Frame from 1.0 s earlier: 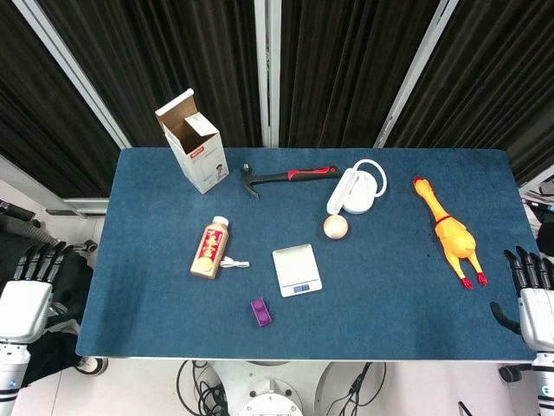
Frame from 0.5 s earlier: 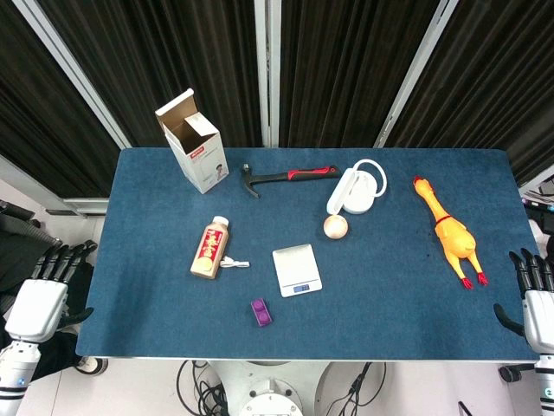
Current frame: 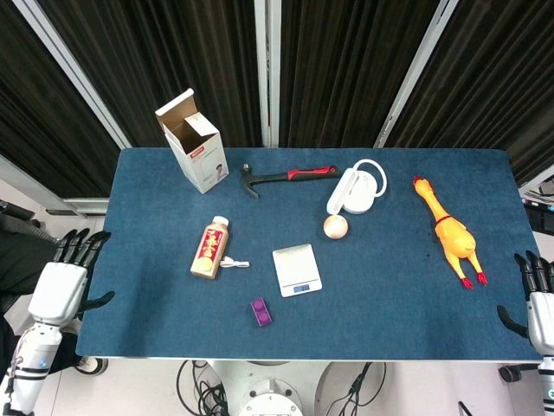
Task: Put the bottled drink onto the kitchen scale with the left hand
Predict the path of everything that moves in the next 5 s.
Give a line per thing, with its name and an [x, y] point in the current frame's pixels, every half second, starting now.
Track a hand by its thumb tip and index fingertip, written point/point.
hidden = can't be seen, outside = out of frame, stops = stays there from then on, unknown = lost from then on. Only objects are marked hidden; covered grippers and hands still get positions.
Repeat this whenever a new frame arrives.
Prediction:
bottled drink with red label: [209, 249] [209, 249] [209, 249] [209, 249] [209, 249] [209, 248] [201, 244] [210, 237] [258, 249] [290, 251] [299, 255]
left robot hand: [114, 293]/[110, 233] [180, 257]/[169, 207] [211, 259]/[194, 213] [222, 258]/[201, 216] [223, 258]/[203, 218] [222, 258]/[201, 219] [198, 264]/[191, 227] [200, 259]/[199, 220] [242, 269]/[250, 228] [272, 270]/[283, 230] [283, 272]/[292, 235]
right robot hand: [499, 306]/[515, 254] [501, 307]/[518, 255] [506, 308]/[523, 257] [508, 307]/[526, 256] [506, 307]/[524, 256] stops
human hand on the left: outside outside [12, 298]/[20, 296] [9, 284]/[17, 284] [7, 274]/[15, 277] [6, 270]/[14, 274] stops
human hand on the right: outside outside [25, 297]/[16, 306] [41, 299]/[33, 307] [53, 305]/[44, 311] [47, 311]/[39, 317] [48, 306]/[40, 313] stops

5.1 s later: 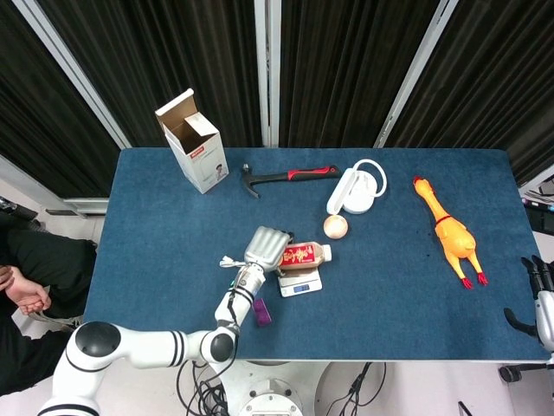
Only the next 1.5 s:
left robot hand: [284, 273]/[293, 236] [279, 276]/[293, 234] [256, 264]/[267, 217] [112, 272]/[99, 222]
human hand on the left: [5, 268]/[13, 271] [9, 263]/[17, 266] [4, 264]/[11, 268] [4, 238]/[12, 242]
human hand on the right: [48, 302]/[41, 310] [64, 289]/[55, 297] [56, 296]/[48, 302] [38, 270]/[32, 281]

